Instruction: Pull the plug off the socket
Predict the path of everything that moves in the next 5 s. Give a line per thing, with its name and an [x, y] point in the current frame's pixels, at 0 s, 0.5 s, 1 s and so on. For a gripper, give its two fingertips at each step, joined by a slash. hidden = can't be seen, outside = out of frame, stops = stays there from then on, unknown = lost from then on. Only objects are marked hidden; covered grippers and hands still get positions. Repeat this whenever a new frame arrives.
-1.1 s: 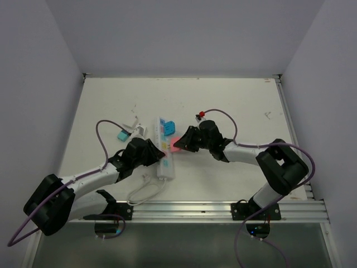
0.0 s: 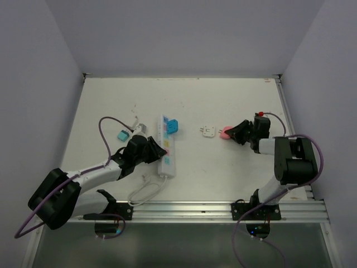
white power strip: [166, 146] [168, 147] [170, 148] [170, 149] [170, 149] [171, 149] [172, 151] [170, 149] [168, 146] [173, 146] [178, 147]
blue plug: [172, 127] [175, 128] [178, 129] [178, 130] [178, 130] [179, 131] [181, 133] [203, 128] [231, 124] [246, 129] [243, 130]
robot's left gripper: [161, 154]/[165, 152] [162, 155]/[167, 153] [164, 156]/[168, 154] [164, 156]/[169, 155] [165, 156]/[169, 155] [164, 157]/[168, 155] [164, 159]/[168, 157] [160, 156]/[164, 153] [161, 155]/[165, 153] [166, 156]/[170, 154] [172, 156]/[177, 154]
robot's right gripper: [226, 132]/[227, 134] [227, 127]/[236, 136] [215, 129]/[226, 136] [184, 126]/[194, 130] [175, 131]/[182, 133] [177, 132]/[179, 132] [181, 134]/[183, 135] [189, 124]/[190, 125] [237, 125]/[238, 127] [242, 130]/[243, 132] [242, 125]/[249, 136]

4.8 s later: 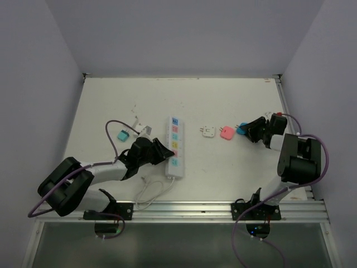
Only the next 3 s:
robot's left gripper: [169, 156]/[173, 154] [175, 157]/[179, 155] [168, 161]/[181, 156] [145, 142]/[163, 138] [86, 121]/[110, 114] [45, 138]/[68, 128] [39, 144]/[60, 131]
robot's right gripper: [240, 126]/[243, 132] [249, 117]/[259, 129] [251, 116]/[263, 127] [264, 104]/[281, 115] [262, 110]/[286, 116] [267, 120]/[292, 124] [268, 120]/[294, 123]

